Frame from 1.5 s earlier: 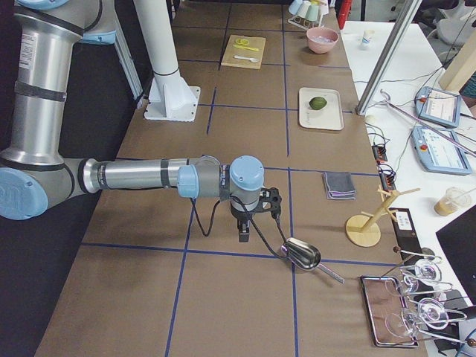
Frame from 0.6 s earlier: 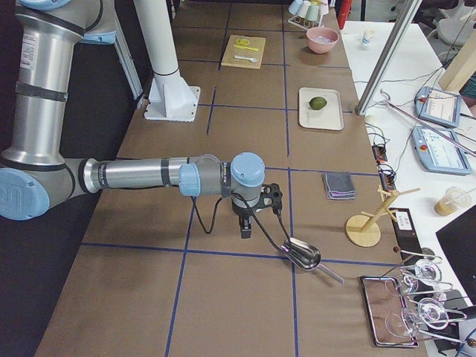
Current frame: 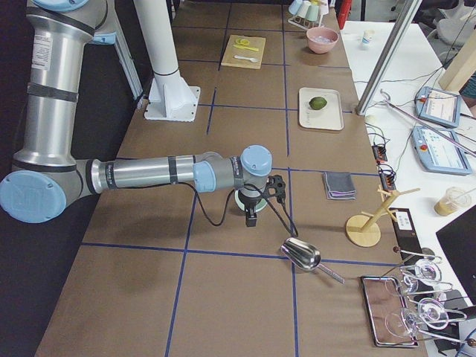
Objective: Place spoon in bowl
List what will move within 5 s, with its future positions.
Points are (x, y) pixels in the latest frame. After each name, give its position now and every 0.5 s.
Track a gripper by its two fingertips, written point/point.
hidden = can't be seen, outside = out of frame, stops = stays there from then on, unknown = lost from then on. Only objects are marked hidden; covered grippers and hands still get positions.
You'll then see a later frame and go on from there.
light green bowl: (251, 199) (252, 197) (254, 195) (255, 192) (254, 159) (253, 122) (253, 100) stops
robot's left gripper: outside outside outside outside outside outside/(258, 1) outside/(258, 3) (262, 1)/(258, 6) (262, 18)/(258, 23) (257, 41)/(252, 48) (253, 50)/(247, 57)
robot's right gripper: (246, 199)/(249, 222) (254, 200)/(257, 220) (253, 200)/(255, 218) (256, 203)/(256, 204) (256, 155)/(256, 155) (248, 113)/(248, 113) (251, 106)/(251, 107) (251, 106)/(251, 107) (253, 100)/(251, 108) (256, 100)/(251, 116) (255, 107)/(251, 123)

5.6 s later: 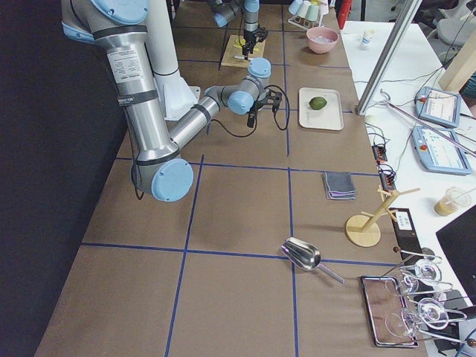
white spoon: (246, 59) (246, 59) (246, 59) (246, 59) (246, 59) (245, 58) (244, 62) (243, 74) (242, 85) (242, 90) (243, 93)
robot's left gripper: (251, 53)/(246, 59) (250, 54)/(245, 59) (250, 54)/(245, 60) (246, 57)/(244, 60) (245, 58)/(244, 59) (244, 57)/(244, 58) (245, 58)/(245, 59) (250, 71)/(250, 71) (245, 85)/(245, 85) (244, 90)/(244, 91) (245, 92)/(245, 93)
robot's right gripper: (255, 110)/(251, 126) (255, 110)/(251, 125) (255, 110)/(251, 126) (255, 110)/(251, 125) (255, 109)/(251, 125) (255, 108)/(251, 124) (256, 109)/(252, 125) (259, 120)/(255, 137) (259, 130)/(256, 147) stops

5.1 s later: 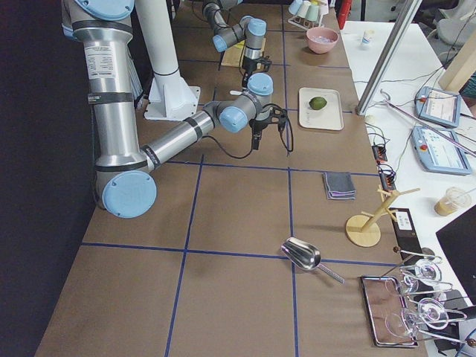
robot's left gripper: (245, 92)/(245, 93) (253, 86)/(251, 91) (264, 67)/(262, 72) (276, 37)/(272, 42) outside/(273, 5) outside stops
robot's right gripper: (259, 130)/(256, 148) (258, 133)/(255, 150) (258, 152)/(256, 171) (253, 187)/(254, 210) (249, 206)/(252, 229) (250, 209)/(253, 232) (249, 207)/(252, 231) (250, 204)/(253, 228) stops

